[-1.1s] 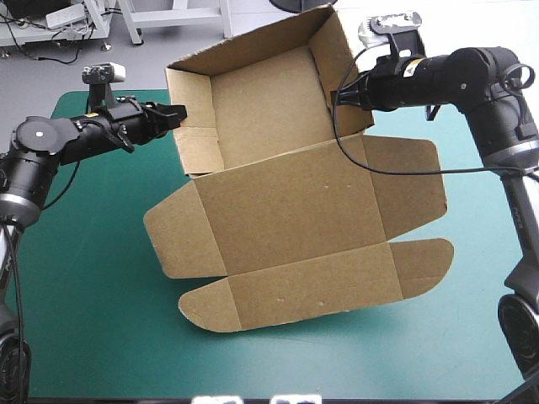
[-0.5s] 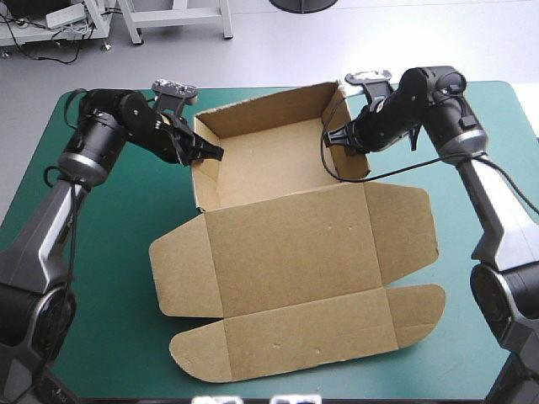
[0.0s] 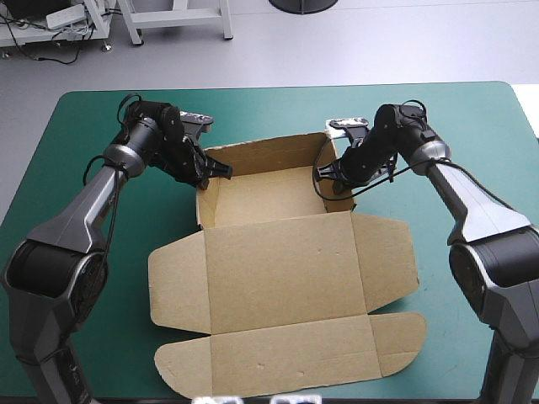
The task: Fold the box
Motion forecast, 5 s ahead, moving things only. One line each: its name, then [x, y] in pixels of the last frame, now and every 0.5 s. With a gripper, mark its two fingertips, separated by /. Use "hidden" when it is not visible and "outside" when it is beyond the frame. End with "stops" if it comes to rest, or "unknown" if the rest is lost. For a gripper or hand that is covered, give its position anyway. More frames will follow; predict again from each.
brown cardboard box: [285, 271] [285, 271] [292, 268] [294, 266] [294, 266] [294, 266] [294, 266] [304, 266] [400, 219] [434, 219] [435, 242]
left gripper: [207, 185]/[202, 188] [209, 185]/[203, 188] [218, 186]/[212, 188] [217, 158]/[202, 165] [200, 92]/[192, 120] [136, 141]/[147, 162] [72, 189]/[102, 204] [56, 228]/[91, 241] [48, 237]/[84, 250] [44, 237]/[80, 250] [44, 237]/[79, 249]
right gripper: [335, 190]/[341, 191] [335, 189]/[341, 190] [335, 185]/[343, 185] [341, 159]/[357, 157] [343, 150]/[358, 148] [339, 161]/[357, 159] [335, 172]/[356, 169] [338, 176]/[347, 175] [461, 131]/[467, 132] [508, 130]/[519, 132] [512, 148]/[528, 152]

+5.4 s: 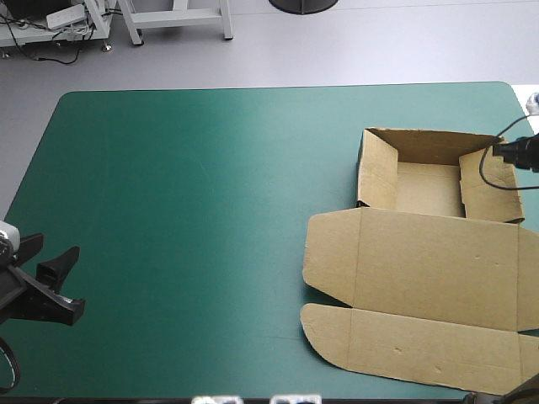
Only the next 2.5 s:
left gripper: [43, 237]/[78, 249] [50, 240]/[72, 249] [70, 283]/[82, 288] [108, 317]/[115, 319] [127, 321]/[134, 324] [131, 319]/[137, 322]
right gripper: [515, 165]/[536, 169] outside [486, 180]/[500, 179] [455, 272]/[464, 269] [468, 305]/[477, 303] [476, 307]/[485, 306]

